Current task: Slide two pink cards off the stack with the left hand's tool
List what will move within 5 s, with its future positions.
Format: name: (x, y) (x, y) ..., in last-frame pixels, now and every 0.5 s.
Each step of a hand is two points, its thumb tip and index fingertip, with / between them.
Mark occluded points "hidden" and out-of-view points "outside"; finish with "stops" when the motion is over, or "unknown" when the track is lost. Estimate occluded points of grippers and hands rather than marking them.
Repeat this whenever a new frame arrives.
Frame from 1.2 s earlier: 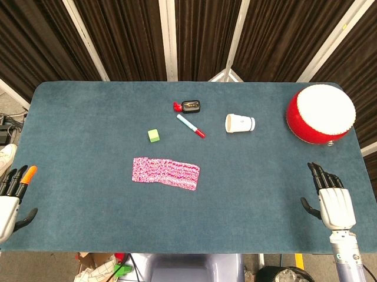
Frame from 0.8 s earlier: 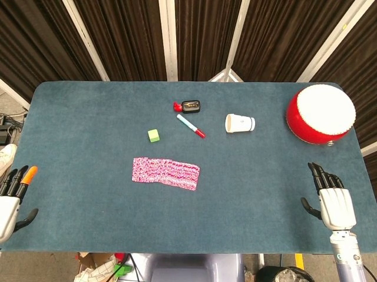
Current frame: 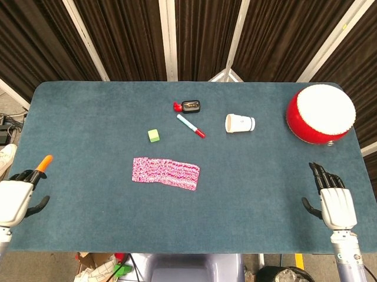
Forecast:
pink patterned card: (140, 169) (140, 169) (140, 169) (140, 169) (140, 169) (139, 169) (132, 168) (106, 170) (91, 172) stops
left robot hand: (48, 197)/(51, 156) (72, 183)/(87, 157) (93, 180)/(107, 158) (112, 179)/(125, 161) (123, 182)/(135, 165) (125, 184)/(138, 168) (119, 185)/(132, 167) (94, 187)/(105, 169) (83, 183)/(94, 164) (97, 180)/(111, 161) (119, 183)/(133, 166)

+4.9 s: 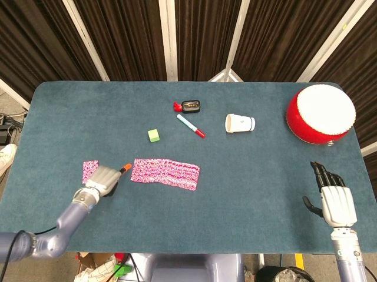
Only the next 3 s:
pink patterned card: (140, 170) (143, 170) (137, 166) (125, 155) (120, 147) stops
left robot hand: (117, 182)/(130, 165) (129, 184)/(143, 167) (121, 180)/(133, 163) (112, 169)/(122, 152) (110, 159)/(119, 143) (110, 161)/(120, 141) (102, 167)/(114, 140)

